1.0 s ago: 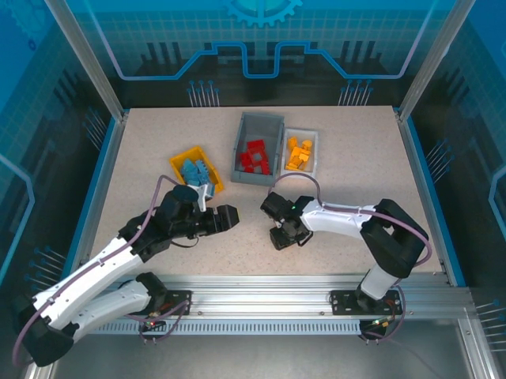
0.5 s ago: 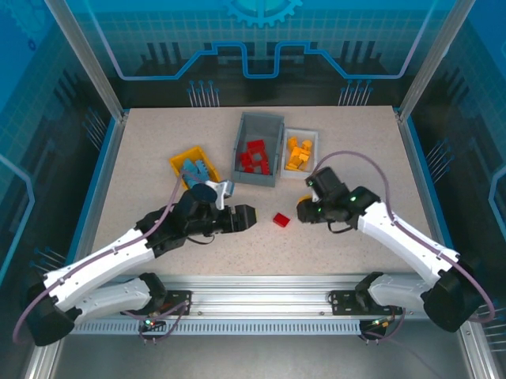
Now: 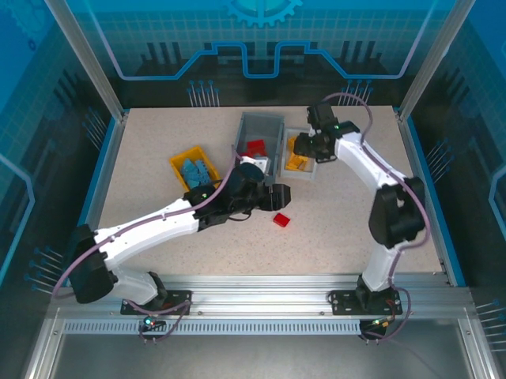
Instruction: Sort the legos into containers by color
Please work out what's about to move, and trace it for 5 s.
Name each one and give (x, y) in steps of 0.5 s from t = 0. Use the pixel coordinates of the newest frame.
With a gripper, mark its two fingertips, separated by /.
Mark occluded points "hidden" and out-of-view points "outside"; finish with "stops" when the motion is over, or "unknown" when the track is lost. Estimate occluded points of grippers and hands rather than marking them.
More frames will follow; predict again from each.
red lego brick: (281, 220) (281, 220) (281, 220) hidden hidden hidden hidden (257, 167) stops
robot's left gripper: (269, 192)/(288, 193) (276, 194)/(296, 198) (274, 204)/(300, 211) (268, 215)/(293, 225) (273, 217)/(287, 224) (264, 190)/(279, 194) (247, 155)/(261, 155) (246, 163)/(264, 163) (197, 168)/(223, 161) (148, 203)/(178, 196) (158, 182)/(186, 179)
robot's right gripper: (299, 150)/(309, 152) (291, 140)/(306, 144) (308, 140)/(326, 144) (326, 202)/(344, 206) (330, 222)/(345, 228) (311, 221)/(326, 223) (285, 193)/(301, 191) (284, 192)/(300, 190) (293, 191)/(323, 185) (341, 190)/(371, 194) (336, 178)/(363, 178)

